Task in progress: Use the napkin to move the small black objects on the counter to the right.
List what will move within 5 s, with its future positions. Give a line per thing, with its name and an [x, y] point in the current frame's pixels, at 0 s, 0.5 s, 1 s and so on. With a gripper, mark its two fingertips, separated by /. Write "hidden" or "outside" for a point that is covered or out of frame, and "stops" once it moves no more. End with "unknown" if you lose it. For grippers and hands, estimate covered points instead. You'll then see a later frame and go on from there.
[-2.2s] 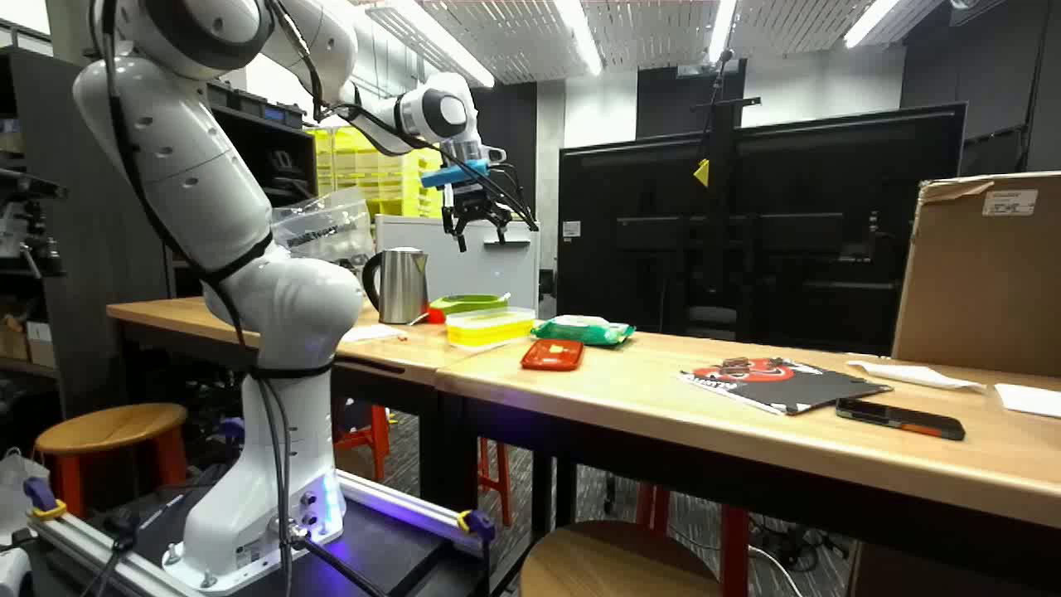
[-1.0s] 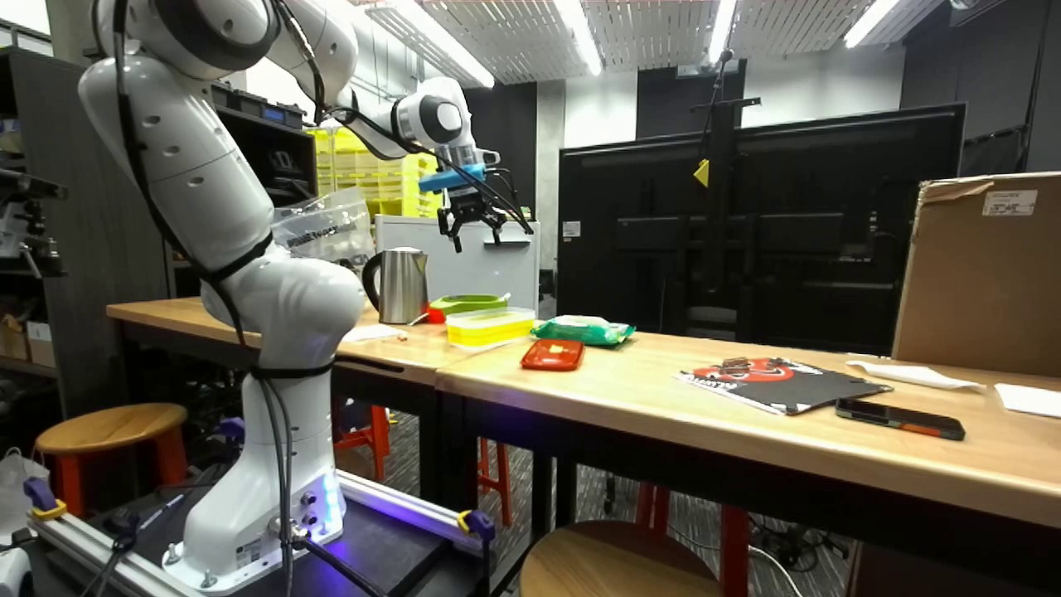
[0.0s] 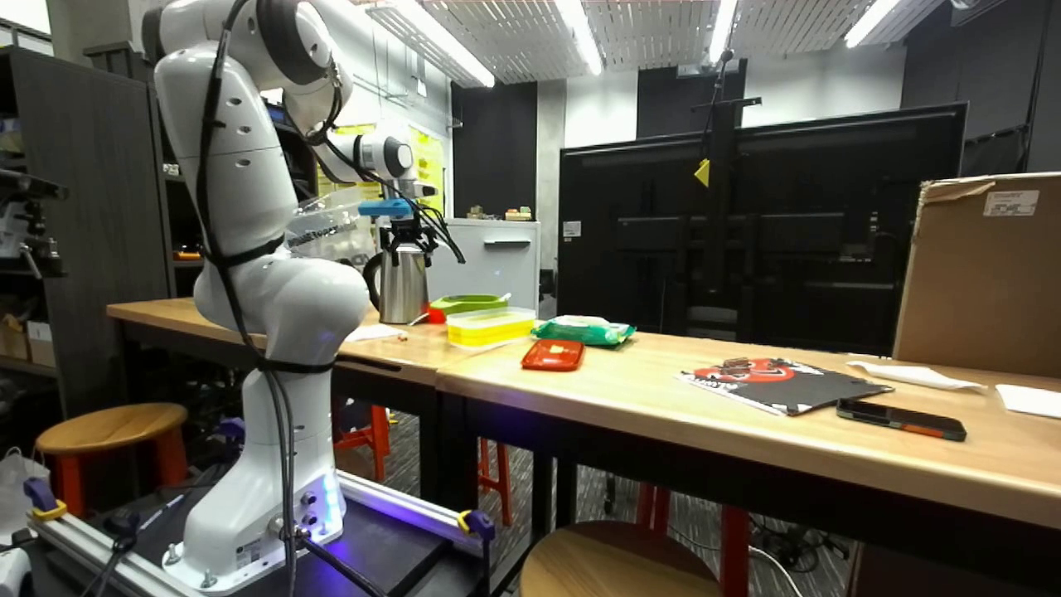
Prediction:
gripper: [428, 266]/[398, 266] [417, 264]/[387, 264] [416, 283]/[386, 280] [405, 306]/[377, 300] [393, 323]/[366, 316] [394, 331]/[367, 326] [401, 330]/[374, 328] [403, 324]/[376, 321] [404, 327]/[376, 324] stops

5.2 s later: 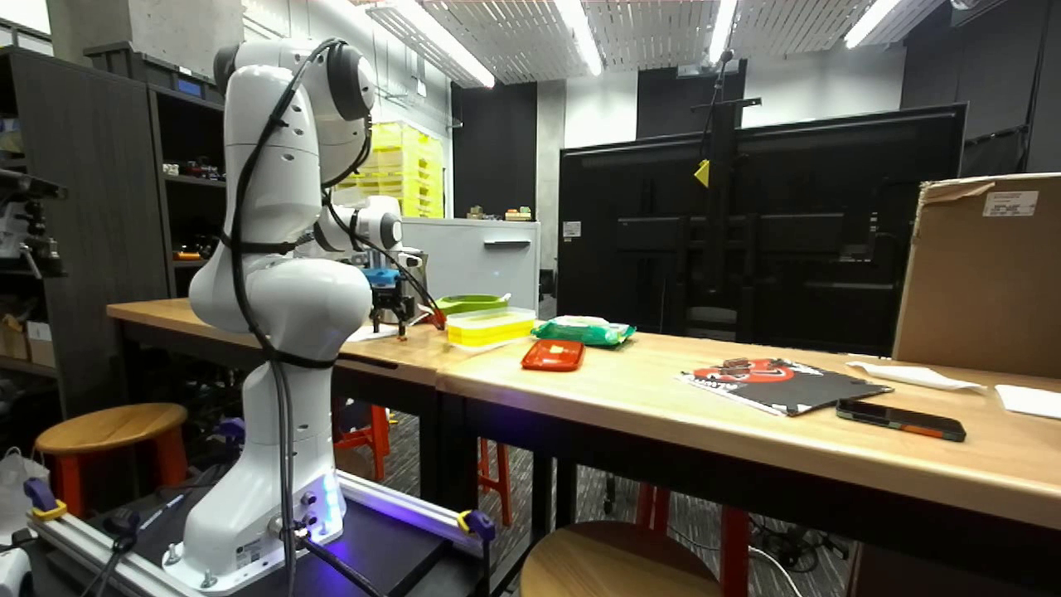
white napkin: [368, 333] [371, 332] [373, 332] [376, 332] [378, 333] [386, 335] [394, 336] [398, 338] [404, 340] [409, 341] [413, 342]
small dark piece: [401, 338] [401, 338] [401, 338] [402, 338] [403, 338] hidden hidden hidden hidden [428, 348] [429, 348]
small dark piece: [406, 338] [406, 338] [406, 338] [406, 338] [406, 338] hidden hidden hidden hidden [438, 347] [443, 348]
gripper: [402, 334]/[378, 332] [396, 333]/[389, 332] [393, 332]/[392, 332] [393, 334]/[392, 333] [393, 336]/[393, 336] [405, 339]/[404, 339] [410, 341]/[410, 341] [416, 343]/[415, 343] [421, 345]/[421, 345] [430, 346]/[429, 346] [436, 344]/[436, 344]

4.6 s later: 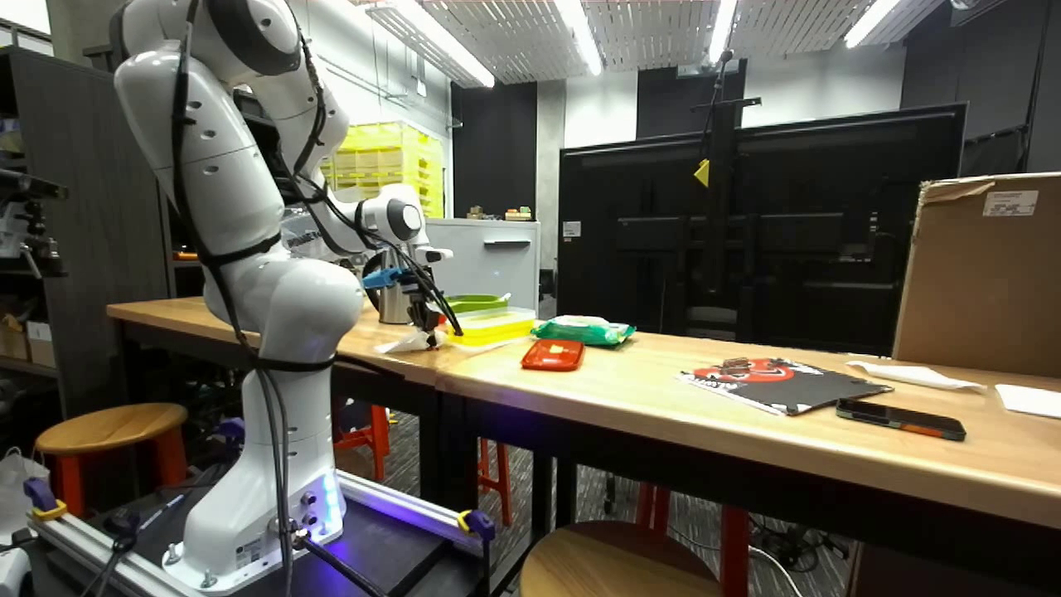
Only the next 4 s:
gripper: [432, 346]/[431, 346] [436, 344]/[436, 344] [436, 343]/[436, 343] [431, 340]/[431, 340] [426, 337]/[426, 337] [425, 334]/[425, 334] [427, 335]/[420, 334] [433, 325]/[415, 324] [428, 298]/[408, 299]

